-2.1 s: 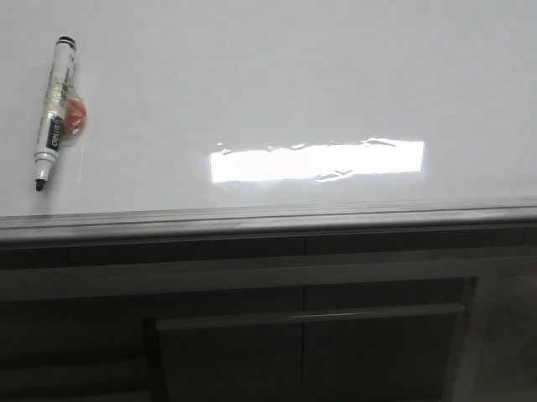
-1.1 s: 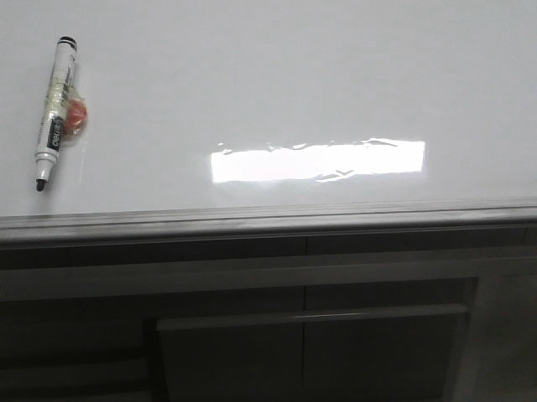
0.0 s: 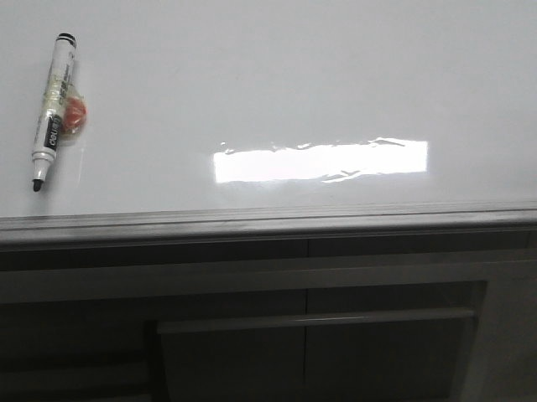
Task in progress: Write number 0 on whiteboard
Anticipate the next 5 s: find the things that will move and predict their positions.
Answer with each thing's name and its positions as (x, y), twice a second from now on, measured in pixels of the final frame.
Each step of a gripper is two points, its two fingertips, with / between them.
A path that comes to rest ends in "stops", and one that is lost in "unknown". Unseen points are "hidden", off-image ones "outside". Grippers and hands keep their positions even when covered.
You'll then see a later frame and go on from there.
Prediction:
white marker with taped red magnet: (56, 112) (56, 112) (56, 112) (56, 112) (80, 94) (104, 76) (118, 21) (118, 8) (115, 15) (110, 33) hidden
left gripper: outside outside (37, 83)/(0, 102) (66, 90)/(10, 106) (85, 110)/(39, 111) (104, 130)/(68, 115) (109, 107)/(73, 85) (108, 100)/(71, 77) (97, 121)/(59, 94) (81, 150)/(43, 117) outside

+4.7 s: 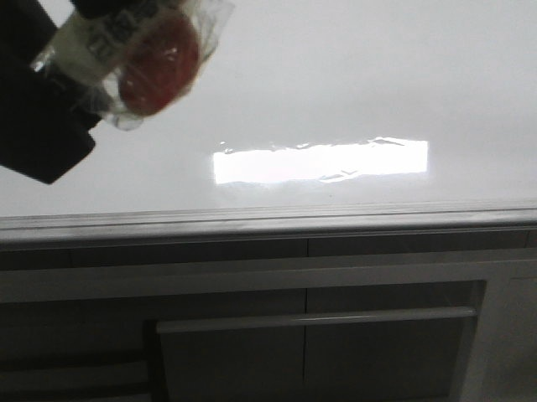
white marker with taped red magnet: (107, 44) hidden hidden (399, 0) (393, 1) (379, 2) (340, 32) (330, 70) (373, 86) (411, 82) (434, 70)
right gripper: (87, 10)/(138, 4) outside outside outside outside outside (311, 30)/(337, 35) (322, 48)/(348, 52) (367, 63)/(393, 68) (406, 59)/(431, 63) (428, 47)/(454, 52)

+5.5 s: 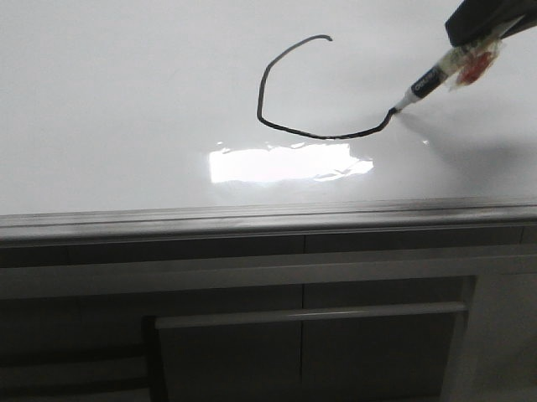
white marker with taped red magnet: (456, 58) (467, 19) (423, 5) (377, 0) hidden hidden hidden hidden hidden hidden hidden

